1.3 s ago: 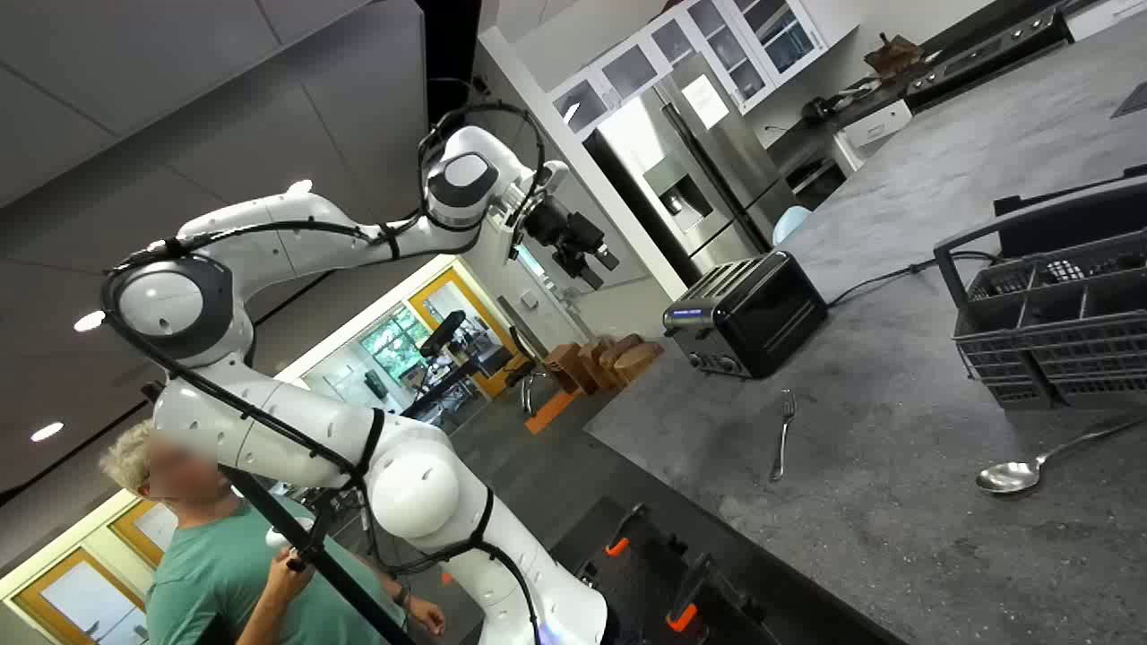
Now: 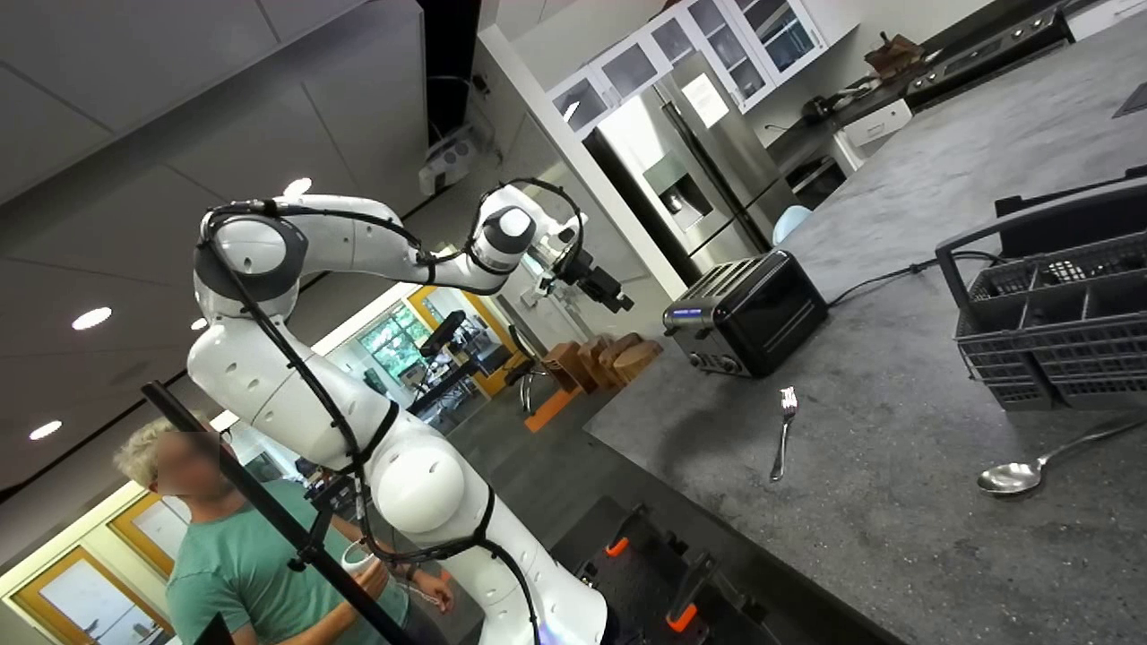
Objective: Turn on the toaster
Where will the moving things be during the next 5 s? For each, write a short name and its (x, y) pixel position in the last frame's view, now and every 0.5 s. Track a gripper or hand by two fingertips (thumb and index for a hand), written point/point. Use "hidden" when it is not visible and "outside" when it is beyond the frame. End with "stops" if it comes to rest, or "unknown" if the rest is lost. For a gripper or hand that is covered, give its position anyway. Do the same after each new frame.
black toaster lever: (703, 333) (703, 333) (703, 333) (703, 333) (703, 333) (703, 334) (706, 338) (708, 342) (713, 349) stops
human hand on the left: (364, 545)/(382, 561) (329, 551)/(344, 568) (295, 556)/(306, 574) (293, 562)/(311, 574) (299, 566)/(321, 576) (312, 568)/(329, 585) (322, 579)/(335, 598) (331, 590)/(341, 612) (344, 604)/(351, 625) (355, 615)/(360, 633) (357, 618)/(362, 636)
human hand on the right: (448, 584)/(448, 607) (447, 598)/(445, 618) (446, 611)/(441, 629) stops
gripper: (632, 306)/(619, 309) (669, 322)/(654, 322) (673, 321)/(662, 320) (682, 321)/(679, 320) (687, 326)/(687, 326) (696, 325)/(696, 325) (700, 328)/(700, 328) (703, 331)/(703, 331) (711, 341)/(711, 341) (719, 351)/(718, 351) (719, 351)/(719, 351)

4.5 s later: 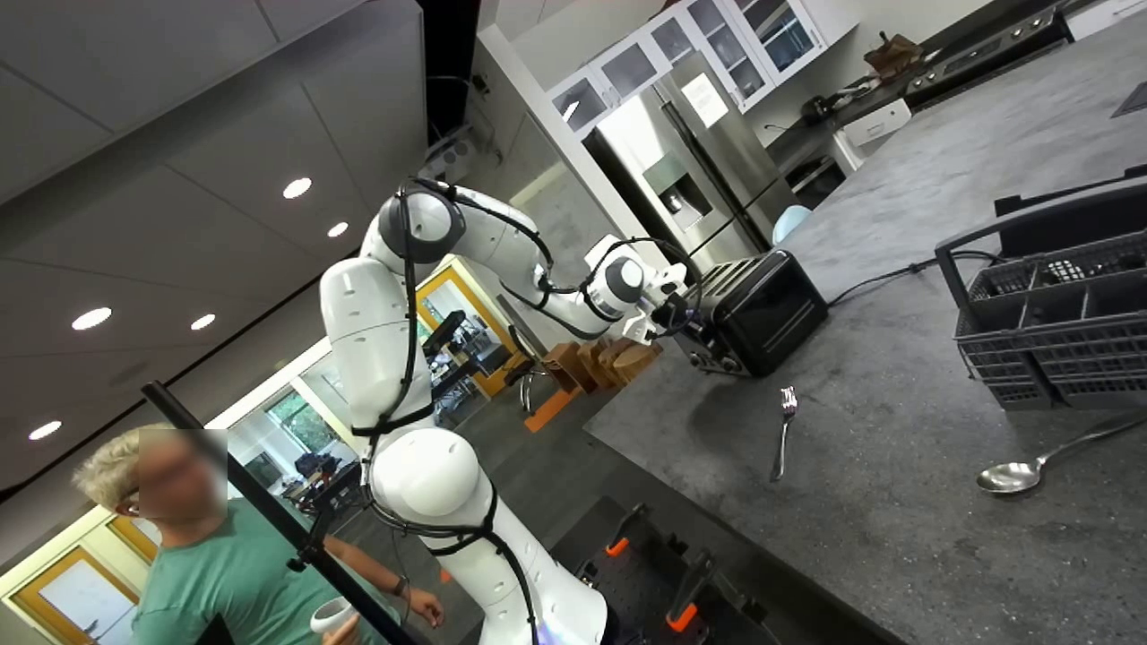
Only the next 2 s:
human hand on the left: (355, 615)/(360, 632) (356, 618)/(362, 636) (294, 587)/(302, 605) (234, 560)/(245, 578) (206, 555)/(219, 573)
gripper: (719, 351)/(718, 351) (719, 351)/(719, 351) (718, 349)/(718, 349) (704, 330)/(704, 330) (672, 309)/(671, 309)

